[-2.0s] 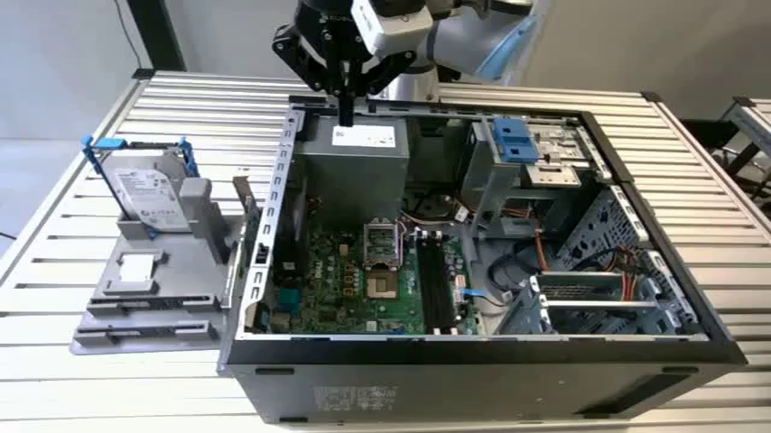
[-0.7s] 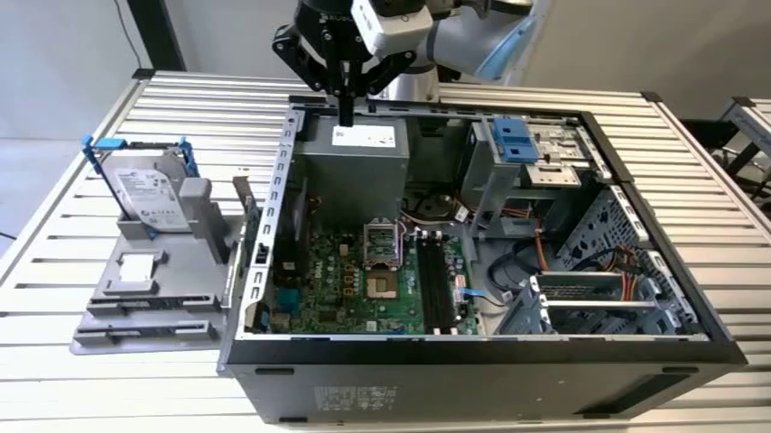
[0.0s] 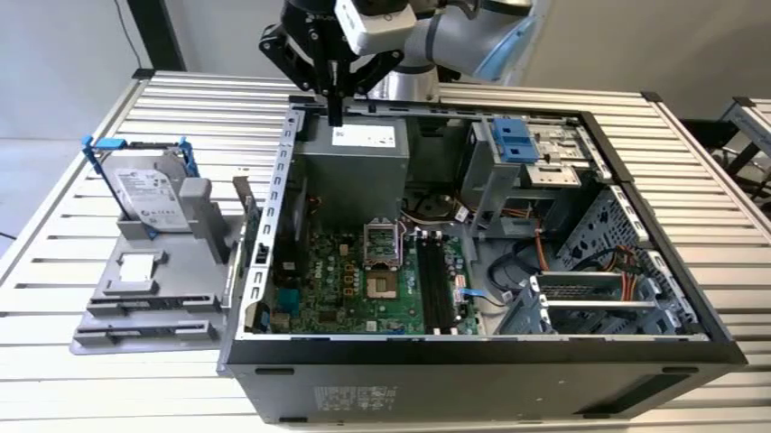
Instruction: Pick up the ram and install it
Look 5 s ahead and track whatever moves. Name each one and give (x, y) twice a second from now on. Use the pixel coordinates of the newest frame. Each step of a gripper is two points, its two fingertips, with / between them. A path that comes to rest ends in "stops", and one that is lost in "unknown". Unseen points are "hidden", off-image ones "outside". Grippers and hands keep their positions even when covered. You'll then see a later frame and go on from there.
gripper: (336, 121)/(336, 121) (324, 120)/(324, 120) (315, 120)/(315, 120) (306, 119)/(306, 119) (296, 119)/(296, 119) (288, 119)/(288, 119) (279, 119)/(279, 119) (264, 118)/(264, 118) (243, 117)/(243, 117) (223, 117)/(223, 117) (204, 116)/(204, 116)

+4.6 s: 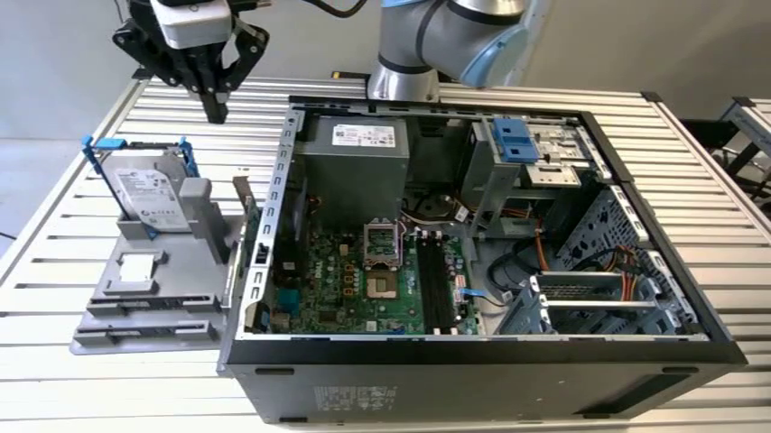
gripper: (219, 116)/(219, 116) (201, 116)/(201, 116) (183, 115)/(183, 115) (164, 114)/(164, 114) (149, 114)/(149, 114) (138, 113)/(138, 113) (129, 113)/(129, 113) (129, 113)/(129, 113) (129, 113)/(129, 113) (126, 118)/(126, 118) (120, 128)/(120, 128)

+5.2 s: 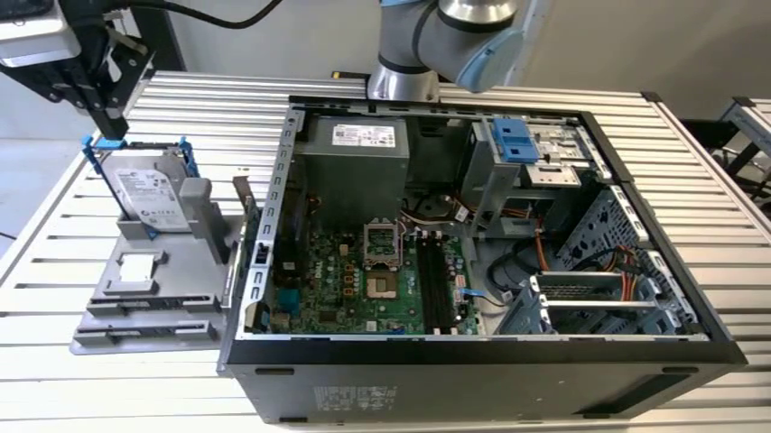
gripper: (118, 132)/(118, 132) (111, 143)/(111, 143) (105, 154)/(105, 154) (99, 165)/(99, 165) (93, 174)/(93, 174) (86, 187)/(86, 187) (78, 200)/(78, 200) stops

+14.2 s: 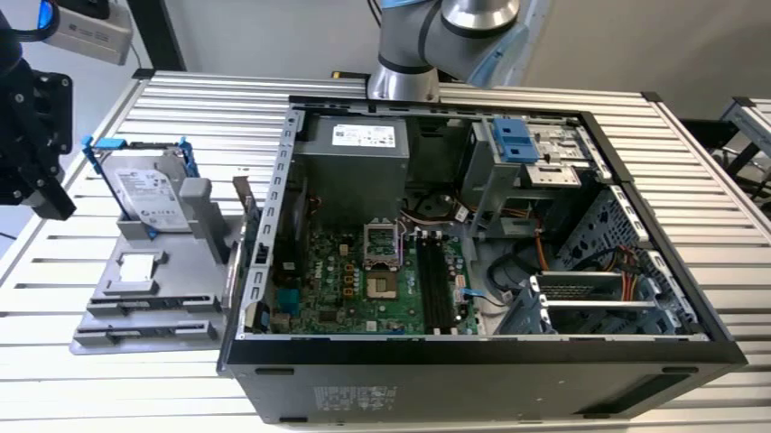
gripper: (59, 211)/(59, 211) (59, 211)/(59, 211) (60, 212)/(60, 212) (60, 212)/(60, 212) (75, 164)/(22, 245) (75, 164)/(21, 245) (74, 164)/(21, 245) (81, 166)/(29, 247) (88, 172)/(39, 252) (92, 170)/(47, 251) (95, 177)/(52, 258)

